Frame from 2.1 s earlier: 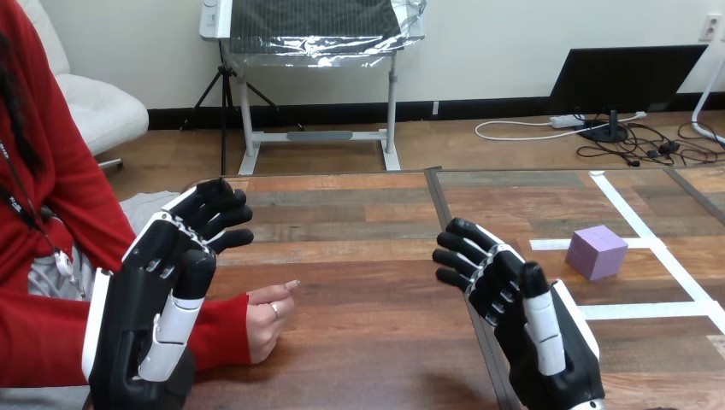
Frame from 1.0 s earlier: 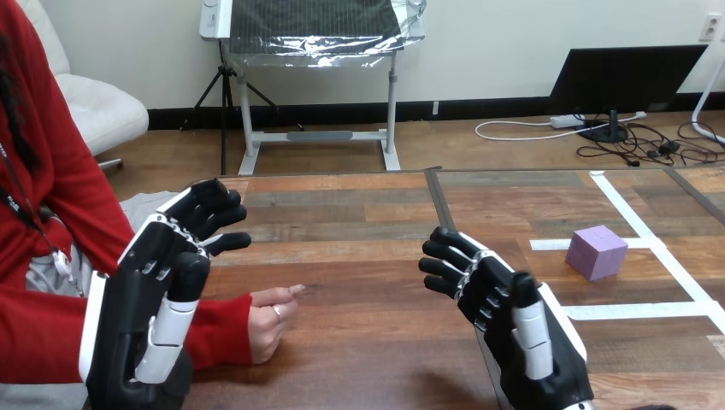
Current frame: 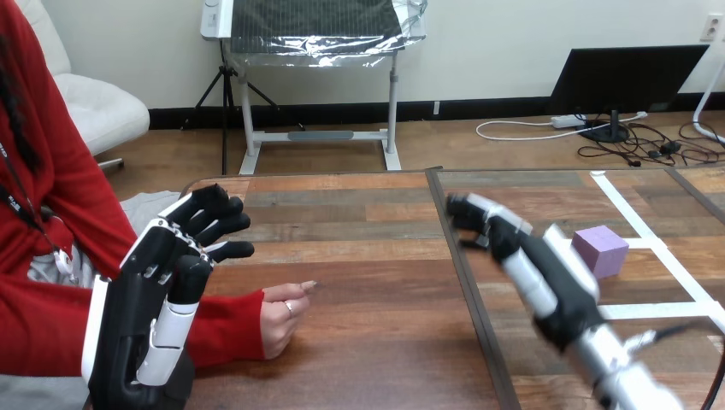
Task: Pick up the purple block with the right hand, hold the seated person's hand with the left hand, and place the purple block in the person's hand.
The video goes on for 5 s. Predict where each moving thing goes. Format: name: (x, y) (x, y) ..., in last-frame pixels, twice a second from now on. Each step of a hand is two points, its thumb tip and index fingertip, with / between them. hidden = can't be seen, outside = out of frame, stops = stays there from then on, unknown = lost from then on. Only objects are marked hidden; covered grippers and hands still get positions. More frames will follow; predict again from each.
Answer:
left robot hand: (196, 262)/(220, 190) (196, 262)/(221, 193) (194, 263)/(221, 194) (194, 263)/(221, 196) (193, 264)/(222, 198) (193, 266)/(223, 200) (192, 268)/(225, 203) (191, 270)/(233, 213) (190, 273)/(238, 227) (189, 275)/(238, 247) (189, 276)/(237, 253)
right robot hand: (495, 234)/(449, 200) (498, 185)/(472, 152) (495, 144)/(486, 112) (487, 123)/(497, 89) (500, 141)/(526, 98) (513, 159)/(555, 106) (523, 176)/(577, 115) (523, 190)/(575, 131) (524, 210)/(574, 153) (529, 238)/(575, 186) (534, 248)/(576, 198)
person's hand: (315, 283)/(308, 301) (301, 281)/(296, 300) (292, 280)/(287, 299) stops

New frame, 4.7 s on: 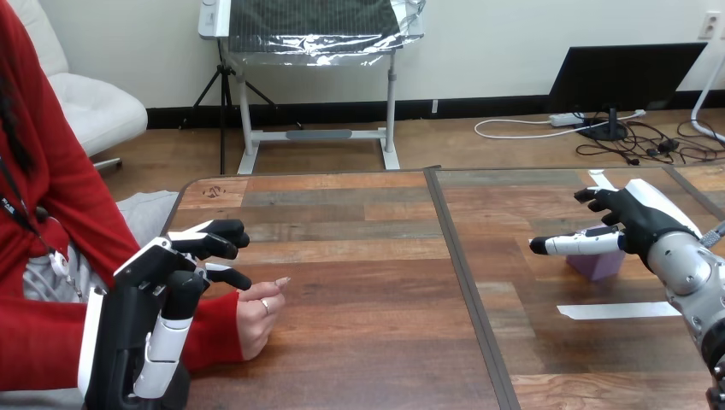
purple block: (596, 253) (599, 253) (605, 256) (611, 258) (616, 262) (622, 265) (628, 269) (629, 270) (626, 266) (623, 264) (612, 261)
right robot hand: (530, 245)/(575, 196) (536, 250)/(577, 200) (544, 259)/(580, 204) (551, 267)/(584, 207) (558, 271)/(590, 208) (566, 275)/(596, 210) (575, 279)/(602, 211) (575, 279)/(603, 212) (571, 276)/(599, 209) (566, 273)/(595, 211) (557, 254)/(592, 204)

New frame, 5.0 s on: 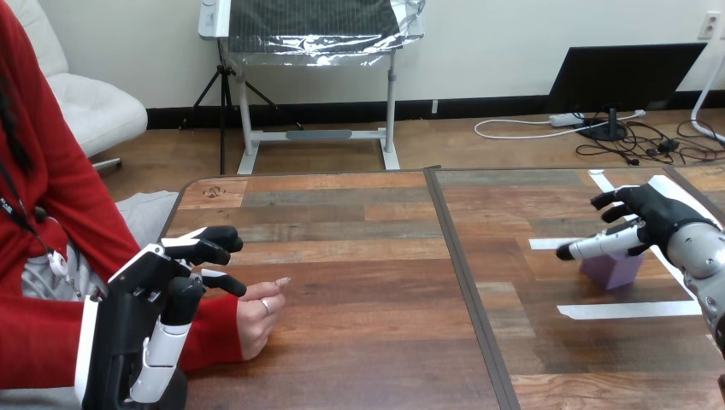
left robot hand: (187, 281)/(230, 258) (189, 282)/(231, 259) (194, 284)/(232, 261) (199, 286)/(233, 261) (203, 288)/(234, 263) (204, 289)/(234, 265) (205, 289)/(234, 265) (206, 288)/(233, 266) (207, 288)/(232, 266) (204, 288)/(229, 266) (201, 289)/(228, 267)
right robot hand: (557, 254)/(592, 204) (546, 236)/(580, 205) (545, 215)/(571, 204) (551, 200)/(577, 193) (555, 190)/(582, 183) (550, 200)/(585, 182) (548, 215)/(592, 184) (551, 225)/(604, 182) (553, 236)/(616, 180) (562, 257)/(624, 193) (570, 280)/(621, 215)

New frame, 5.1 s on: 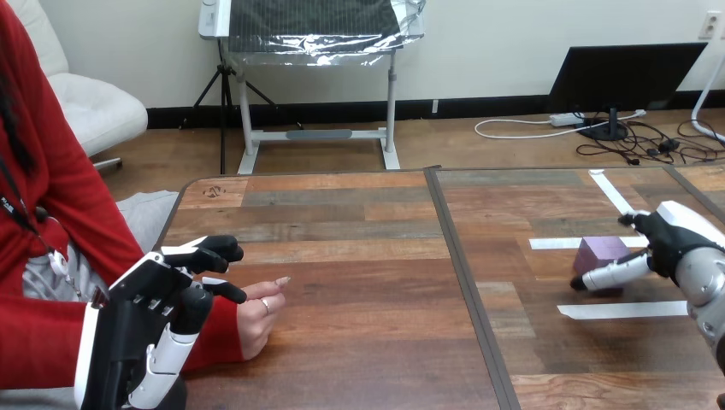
purple block: (604, 263) (604, 263) (599, 263) (595, 263) (592, 263) (592, 263) (590, 263) (589, 264) (580, 267) (574, 273) (571, 277)
left robot hand: (201, 289)/(228, 267) (199, 293)/(227, 268) (202, 293)/(229, 270) (200, 293)/(227, 269) (201, 295)/(226, 268) (206, 298)/(226, 269) stops
right robot hand: (571, 284)/(620, 220) (580, 302)/(624, 242) (582, 311)/(625, 248) (579, 308)/(620, 247) (572, 301)/(615, 244) (559, 290)/(608, 239) (548, 280)/(600, 238) (546, 273)/(598, 237) (547, 281)/(586, 240) (546, 284)/(574, 246) (545, 285)/(570, 249)

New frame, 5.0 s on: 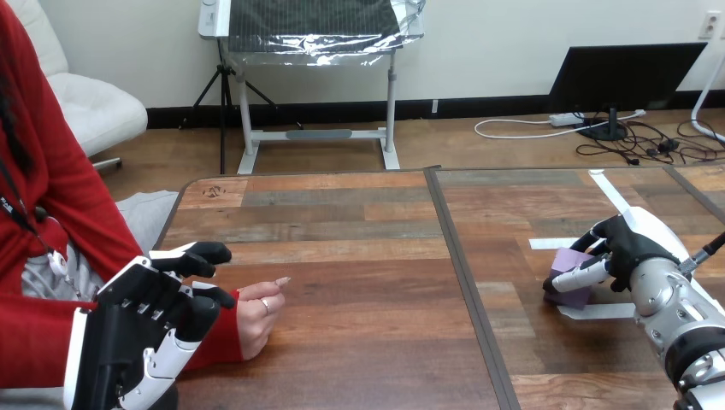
purple block: (571, 277) (570, 280) (566, 280) (554, 268) (544, 257) (534, 245) (524, 233) (520, 227) stops
left robot hand: (210, 301)/(215, 272) (210, 301)/(212, 272) (220, 298)/(215, 272) (238, 314)/(217, 269) (243, 326)/(208, 258) (239, 335)/(192, 241) (234, 345)/(175, 224) (234, 351)/(192, 233) (229, 362)/(212, 254) (211, 377)/(217, 275) (208, 380)/(217, 286)
right robot hand: (545, 285)/(570, 249) (544, 288)/(570, 250) (542, 289)/(566, 250) (529, 277)/(553, 238) (519, 266)/(542, 226) (509, 254)/(532, 215) (499, 242)/(522, 203) (495, 236)/(516, 195) (494, 234)/(515, 193) stops
person's hand: (289, 280)/(284, 299) (289, 280)/(284, 299) (289, 280)/(284, 299) (291, 280)/(286, 299) (294, 281)/(289, 300) (298, 283)/(292, 302) (303, 285)/(296, 303) (309, 290)/(300, 306) (312, 295)/(300, 310) stops

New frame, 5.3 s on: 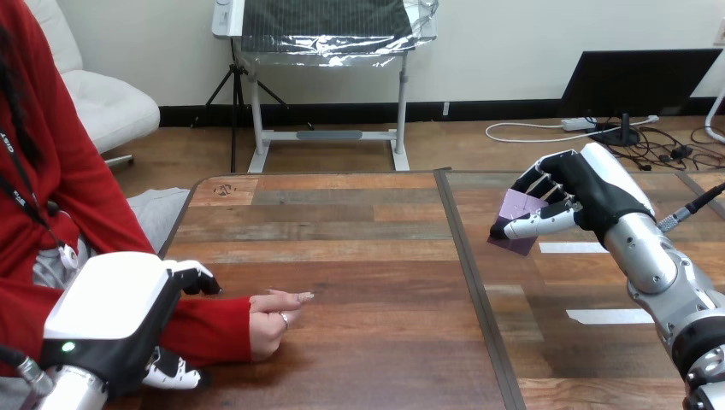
purple block: (518, 221) (515, 217) (512, 214) (510, 212) stops
right robot hand: (492, 231)/(511, 189) (490, 227)/(508, 186) (487, 224)/(505, 182) (484, 222)/(502, 181) stops
person's hand: (313, 296)/(300, 310) (313, 296)/(300, 310) (313, 296)/(300, 310) (312, 294)/(300, 310) (312, 292)/(300, 308) (313, 291)/(301, 308) (318, 297)/(304, 313) (325, 302)/(309, 316) (330, 304)/(313, 316) stops

